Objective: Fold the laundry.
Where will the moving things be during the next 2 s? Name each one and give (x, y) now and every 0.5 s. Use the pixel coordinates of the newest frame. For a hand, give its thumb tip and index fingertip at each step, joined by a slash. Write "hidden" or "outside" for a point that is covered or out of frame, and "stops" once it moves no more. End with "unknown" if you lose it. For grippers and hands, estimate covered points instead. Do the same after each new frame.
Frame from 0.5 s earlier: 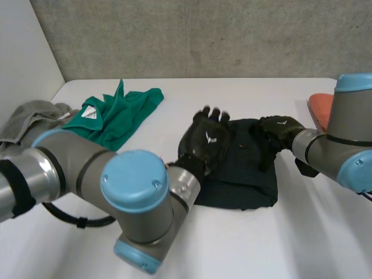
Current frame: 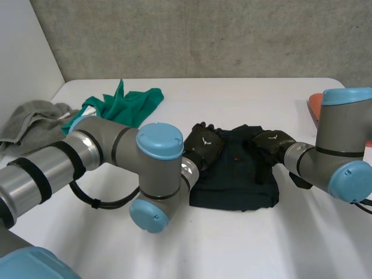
left robot hand: (212, 164)/(220, 131) (202, 171)/(214, 130) (196, 177)/(206, 134) (189, 166)/(210, 114) (183, 157)/(212, 98)
right robot hand: (260, 181)/(245, 145) (263, 173)/(248, 136) (262, 180)/(248, 143) (253, 196)/(237, 154) (245, 209)/(228, 162)

